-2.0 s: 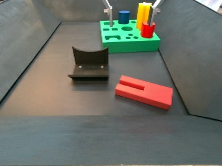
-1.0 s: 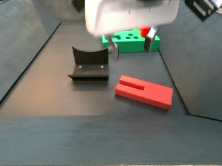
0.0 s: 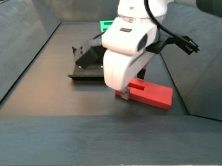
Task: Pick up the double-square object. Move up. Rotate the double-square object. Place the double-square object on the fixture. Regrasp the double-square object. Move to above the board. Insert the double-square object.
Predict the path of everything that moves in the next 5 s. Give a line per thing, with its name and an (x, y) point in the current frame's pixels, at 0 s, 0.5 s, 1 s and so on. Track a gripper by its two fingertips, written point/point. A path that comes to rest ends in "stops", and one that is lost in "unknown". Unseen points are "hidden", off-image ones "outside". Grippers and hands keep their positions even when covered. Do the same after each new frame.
red slotted double-square block: (144, 92) (144, 92) (144, 92) (144, 90) (144, 85) (144, 81) (143, 74) (142, 55) (143, 55) (144, 54) (145, 53)
gripper: (127, 96)/(139, 79) (133, 100)/(143, 82) (140, 103)/(149, 85) (141, 98)/(145, 90) (139, 95)/(144, 87) (141, 89)/(145, 81) (140, 77)/(145, 70) (139, 60)/(143, 54) (138, 58)/(146, 52) (137, 57)/(148, 54) (136, 55)/(149, 55)

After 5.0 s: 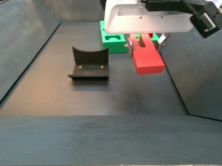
red slotted double-square block: (145, 53) (143, 53) (144, 53) (144, 54) (145, 54) (146, 53) (145, 54) (146, 54) (146, 54) (146, 54) (145, 59)
gripper: (136, 55)/(149, 55) (136, 54)/(149, 56) (136, 53)/(148, 57) (138, 52)/(147, 58) (139, 52)/(145, 59) (141, 52)/(143, 59) (144, 52)/(140, 59) (146, 53)/(138, 58) (147, 54)/(137, 57) (148, 55)/(136, 56) (148, 59)/(135, 59)

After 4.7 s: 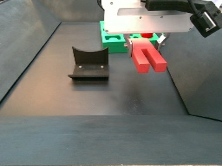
red slotted double-square block: (146, 54) (144, 63) (142, 72) (141, 78) (140, 80) stops
gripper: (148, 55)/(135, 55) (147, 63)/(135, 63) (145, 73)/(134, 73) (148, 78)/(128, 80) (152, 70)/(126, 72) (155, 58)/(127, 59) (155, 53)/(129, 58) (151, 52)/(132, 62) (147, 51)/(137, 64) (143, 50)/(142, 65) (138, 50)/(147, 65)

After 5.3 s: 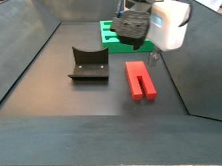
red slotted double-square block: (140, 80) (140, 80) (140, 80) (140, 80) (140, 80) (140, 80) (140, 79) (140, 78) (142, 68) (144, 58) (147, 44)
gripper: (136, 50)/(150, 65) (132, 51)/(154, 63) (129, 53)/(157, 61) (128, 55)/(157, 58) (128, 58)/(157, 58) (128, 69)/(154, 69) (126, 77)/(152, 77) (132, 78)/(144, 78) (134, 68)/(146, 68) (135, 59)/(147, 59) (137, 44)/(151, 45)

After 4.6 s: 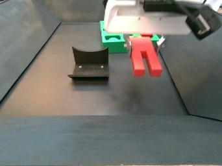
red slotted double-square block: (144, 55) (148, 41) (152, 26) (136, 26) (121, 27) (109, 25) (98, 16) (92, 19) (92, 30) (91, 41) (91, 47)
gripper: (135, 56)/(148, 56) (138, 40)/(152, 41) (139, 28)/(154, 28) (125, 29)/(140, 28) (113, 29)/(127, 29) (102, 26)/(116, 25) (92, 18)/(105, 18) (84, 15)/(97, 16) (82, 15)/(96, 15) (85, 35)/(97, 34) (84, 52)/(95, 51)

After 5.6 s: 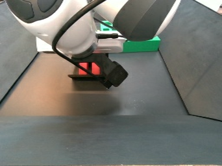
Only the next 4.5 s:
gripper: (79, 52)/(100, 52) (74, 39)/(100, 39) (71, 22)/(100, 21) outside outside outside outside outside outside (74, 9)/(103, 7)

